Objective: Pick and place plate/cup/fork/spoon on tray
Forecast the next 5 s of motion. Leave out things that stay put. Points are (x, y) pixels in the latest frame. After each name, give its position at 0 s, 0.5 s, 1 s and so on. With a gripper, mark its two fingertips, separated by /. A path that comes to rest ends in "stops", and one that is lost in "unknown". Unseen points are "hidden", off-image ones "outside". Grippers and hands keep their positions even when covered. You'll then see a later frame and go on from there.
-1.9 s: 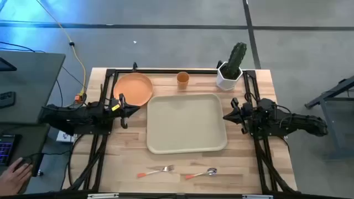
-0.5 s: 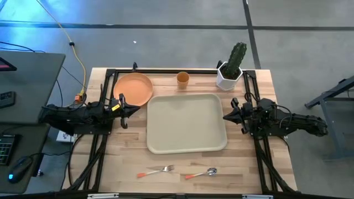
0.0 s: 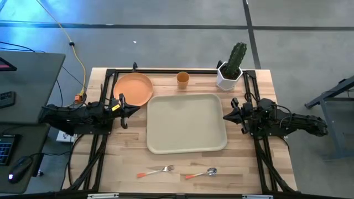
orange plate: (133, 90) (133, 90) (133, 90) (133, 90) (133, 90) (133, 90) (133, 92) (133, 94) (134, 98) stops
robot's left gripper: (140, 107)/(140, 107) (138, 99)/(138, 99) (135, 93)/(135, 93) (135, 84)/(136, 84) (127, 73)/(132, 73) (124, 76)/(128, 77) (124, 72)/(128, 74) (124, 76)/(128, 78) (126, 78)/(130, 80) (130, 81)/(133, 83) (134, 82)/(137, 84)
robot's right gripper: (223, 118)/(223, 118) (222, 100)/(222, 100) (225, 93)/(225, 93) (228, 87)/(228, 87) (218, 86)/(219, 86) (211, 88)/(214, 88) (212, 89)/(215, 89) (212, 89)/(215, 89) (212, 89)/(215, 89) (213, 88)/(216, 89) (204, 96)/(207, 96)

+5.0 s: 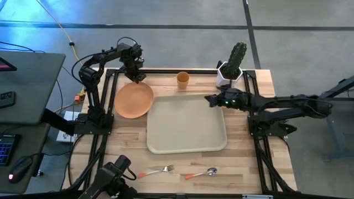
orange plate: (134, 100) (142, 105) (142, 105) (142, 106) (148, 109) (161, 111) (173, 116) (184, 122) (191, 125) stops
robot's left gripper: (134, 82)/(137, 84) (143, 81)/(146, 83) (139, 75)/(143, 77) (139, 72)/(142, 74) (140, 69)/(144, 72) (144, 72)/(148, 74) (167, 74)/(170, 77) (172, 73)/(175, 76) (156, 56)/(159, 59) (151, 58)/(155, 61) (150, 61)/(153, 63)
robot's right gripper: (204, 96)/(207, 96) (168, 97)/(172, 95) (158, 102)/(162, 100) (160, 101)/(163, 99) (163, 103)/(164, 103) (182, 99)/(182, 99) (205, 113)/(205, 113) (198, 97)/(202, 96) (187, 74)/(191, 72) (186, 78)/(190, 76) (193, 74)/(193, 74)

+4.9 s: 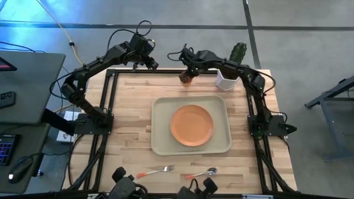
orange cup: (186, 79) (196, 75) (214, 89) (217, 103) (220, 101) stops
robot's left gripper: (151, 59)/(154, 62) (149, 67)/(152, 70) (160, 78)/(163, 81) (167, 93)/(170, 97) (167, 99)/(170, 103) (172, 104)/(175, 108) (161, 114)/(161, 119) (168, 129)/(167, 134) (163, 133)/(163, 138) (165, 132)/(164, 136) (166, 130)/(165, 135)
robot's right gripper: (190, 75)/(190, 75) (202, 70)/(202, 70) (218, 86)/(218, 86) (221, 99)/(221, 99) (219, 99)/(225, 95) (219, 96)/(224, 93) (213, 136)/(218, 134) (214, 168)/(219, 167) (213, 172)/(218, 171) (211, 169)/(212, 169) (212, 171)/(212, 171)

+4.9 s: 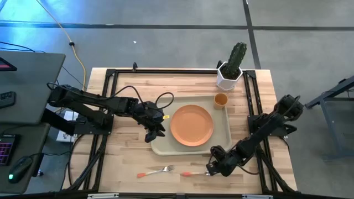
spoon with orange handle: (198, 174) (193, 160) (187, 146) (183, 139) (180, 136) (178, 133) (174, 126) (165, 118) (160, 119) (161, 122) (161, 123)
robot's left gripper: (165, 131)/(164, 136) (174, 126)/(173, 131) (174, 129)/(174, 133) (183, 130)/(183, 134) (183, 131)/(183, 135) (183, 132)/(183, 134) (179, 122)/(179, 122) (166, 118)/(166, 118) (162, 114)/(162, 114) (161, 120)/(162, 120) (161, 123)/(164, 124)
robot's right gripper: (211, 171)/(212, 171) (203, 157)/(203, 157) (196, 134)/(196, 134) (191, 127)/(191, 127) (189, 126)/(189, 126) (187, 124)/(187, 124) (187, 112)/(188, 109) (188, 108)/(191, 103) (188, 104)/(191, 99) (189, 106)/(193, 101) (186, 123)/(190, 119)

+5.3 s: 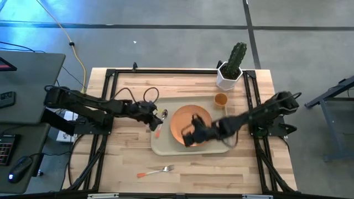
fork with orange handle: (157, 171) (157, 171) (157, 171) (157, 171) (159, 170) (164, 167) (166, 155) (169, 143) (175, 135) (177, 131) (175, 126)
robot's left gripper: (161, 121)/(163, 123) (161, 137)/(160, 140) (159, 141)/(159, 144) (158, 142)/(157, 145) (158, 135)/(157, 138) (158, 132)/(157, 134) (161, 141)/(161, 143) (164, 137)/(163, 139) (170, 128)/(170, 129) (180, 126)/(180, 128) (180, 123)/(180, 123)
robot's right gripper: (183, 138)/(188, 137) (176, 166)/(182, 165) (170, 167)/(175, 165) (171, 168)/(174, 167) (172, 165)/(173, 165) (179, 161)/(179, 161) (180, 148)/(180, 148) (180, 128)/(180, 128) (186, 121)/(186, 121) (185, 115)/(185, 115) (183, 110)/(183, 109)

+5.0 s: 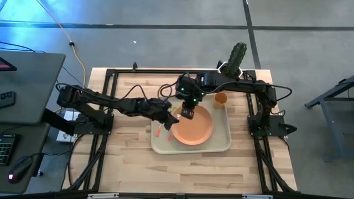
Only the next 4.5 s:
fork with orange handle: (174, 125) (165, 122) (167, 123) stops
robot's left gripper: (179, 122)/(179, 122) (167, 116)/(167, 116) (169, 119)/(169, 119) (166, 113)/(168, 114) (156, 93)/(156, 94) (149, 94)/(149, 94) (146, 100)/(146, 100) (144, 103)/(144, 103) (142, 100)/(142, 100) (142, 98)/(142, 98)
robot's right gripper: (183, 108)/(183, 108) (180, 104)/(183, 101) (184, 110)/(187, 107) (188, 120)/(191, 117) (195, 118)/(196, 115) (216, 109)/(216, 109) (225, 109)/(225, 109) (225, 112)/(225, 112) (229, 111)/(229, 111) (228, 114)/(228, 114)

